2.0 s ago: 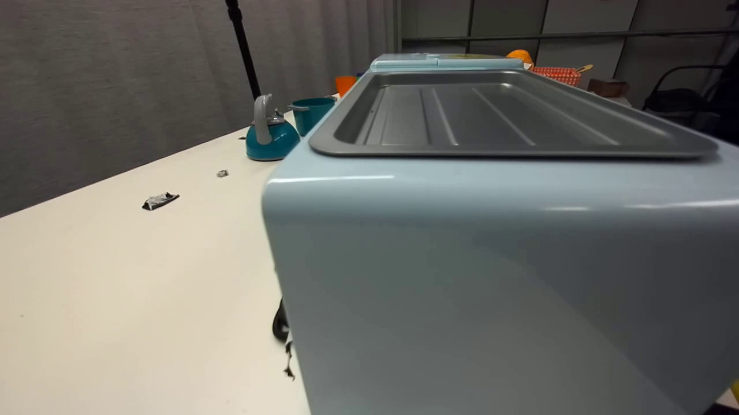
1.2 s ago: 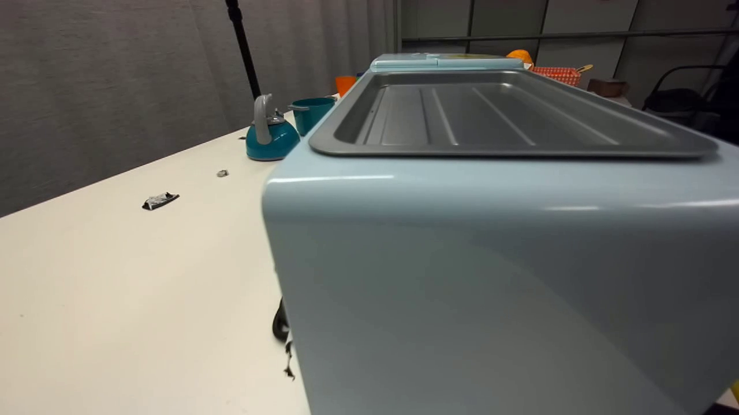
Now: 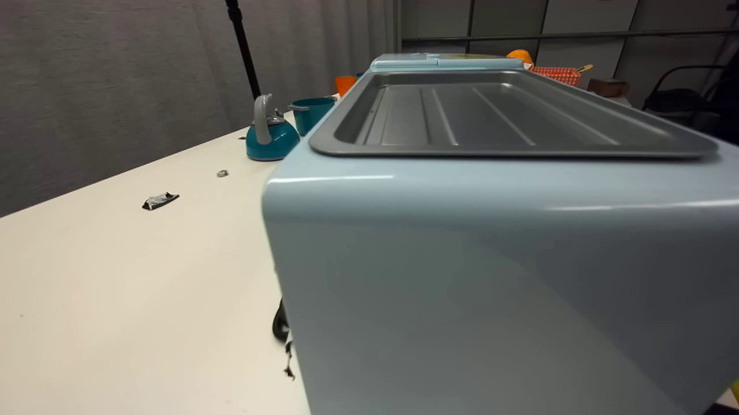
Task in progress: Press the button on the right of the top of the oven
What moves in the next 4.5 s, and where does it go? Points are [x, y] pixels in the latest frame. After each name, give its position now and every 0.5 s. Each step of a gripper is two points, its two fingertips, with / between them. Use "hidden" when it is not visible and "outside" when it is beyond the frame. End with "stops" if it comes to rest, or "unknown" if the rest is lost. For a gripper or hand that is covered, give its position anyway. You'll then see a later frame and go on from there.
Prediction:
black robot gripper: outside outside outside outside outside [447, 5]/[446, 5] [439, 16]/[438, 16] [433, 26]/[431, 26] [436, 32]/[435, 32] [441, 38]/[440, 38]

